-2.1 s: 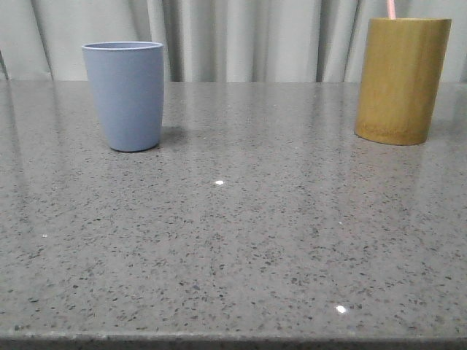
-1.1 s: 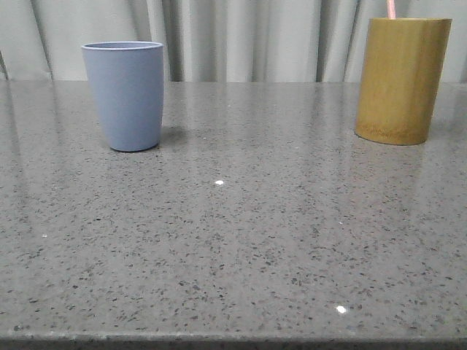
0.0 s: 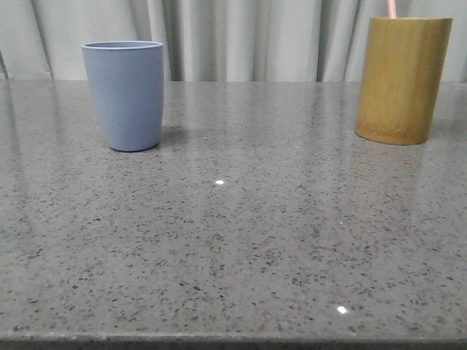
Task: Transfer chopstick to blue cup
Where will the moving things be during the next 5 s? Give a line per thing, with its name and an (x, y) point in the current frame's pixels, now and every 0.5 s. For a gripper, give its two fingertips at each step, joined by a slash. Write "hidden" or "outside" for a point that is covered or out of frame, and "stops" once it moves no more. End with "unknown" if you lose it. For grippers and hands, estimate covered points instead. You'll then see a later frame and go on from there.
blue cup: (126, 95) (126, 95) (126, 95) (126, 95) (126, 95) (126, 93) (134, 80) (187, 49) (248, 62) (253, 76) (257, 89)
left gripper: outside outside outside outside outside (76, 66)/(107, 62) (94, 71)/(101, 66) (147, 42)/(155, 37) (211, 55)/(221, 50) (214, 48)/(237, 41) (216, 42)/(253, 31)

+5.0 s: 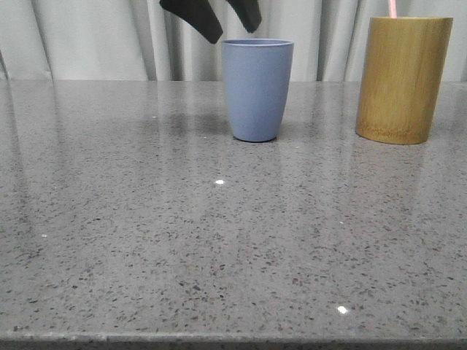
pink chopstick: (393, 17) (393, 17) (393, 17) (393, 17) (393, 17) (393, 17) (393, 17) (395, 17) (405, 12) (412, 4) hidden

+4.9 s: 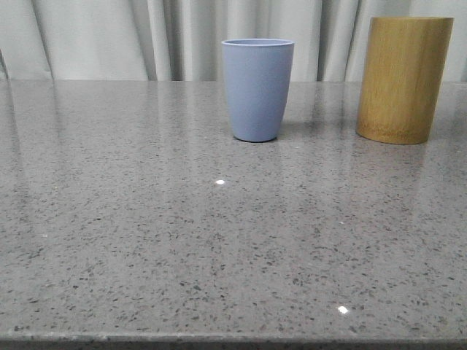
pink chopstick: hidden (250, 20) (243, 25) (234, 29) (229, 30) stops

